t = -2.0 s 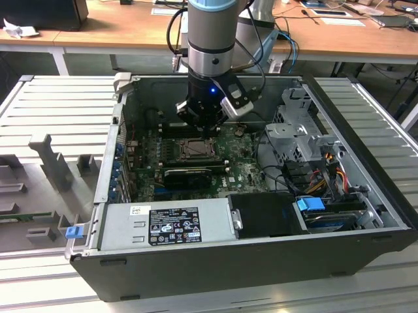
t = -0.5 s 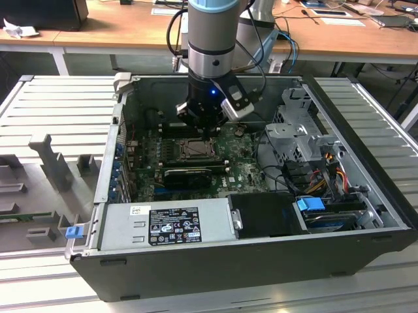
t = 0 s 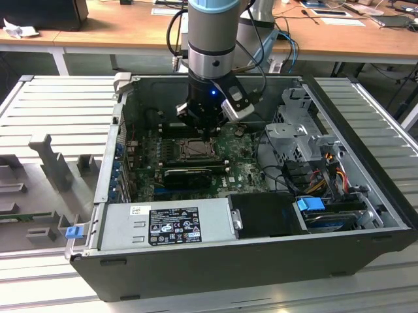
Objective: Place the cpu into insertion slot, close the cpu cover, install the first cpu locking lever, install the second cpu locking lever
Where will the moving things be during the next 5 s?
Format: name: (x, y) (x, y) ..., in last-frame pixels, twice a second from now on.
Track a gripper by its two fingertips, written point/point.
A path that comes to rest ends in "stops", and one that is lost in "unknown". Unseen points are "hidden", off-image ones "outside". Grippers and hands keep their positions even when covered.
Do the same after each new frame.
gripper: (206, 140)/(206, 140) (206, 141)/(206, 141) (206, 142)/(206, 142) (206, 142)/(206, 142) (206, 143)/(206, 143) (206, 144)/(206, 144) (207, 145)/(206, 145) (207, 146)/(206, 146) (205, 147)/(205, 147) (204, 149)/(204, 149) (203, 151)/(203, 151)

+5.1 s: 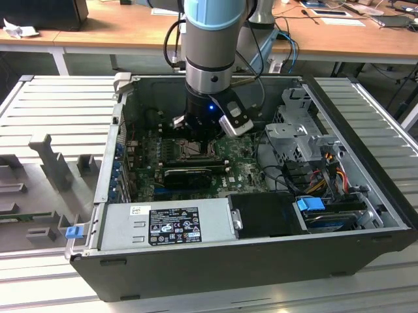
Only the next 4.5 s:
gripper: (203, 152)/(203, 152) (195, 153)/(195, 153) (188, 157)/(188, 157) (187, 160)/(187, 160) (184, 160)/(183, 160) (182, 161)/(181, 161) (181, 161)/(181, 161) (181, 159)/(181, 159) stops

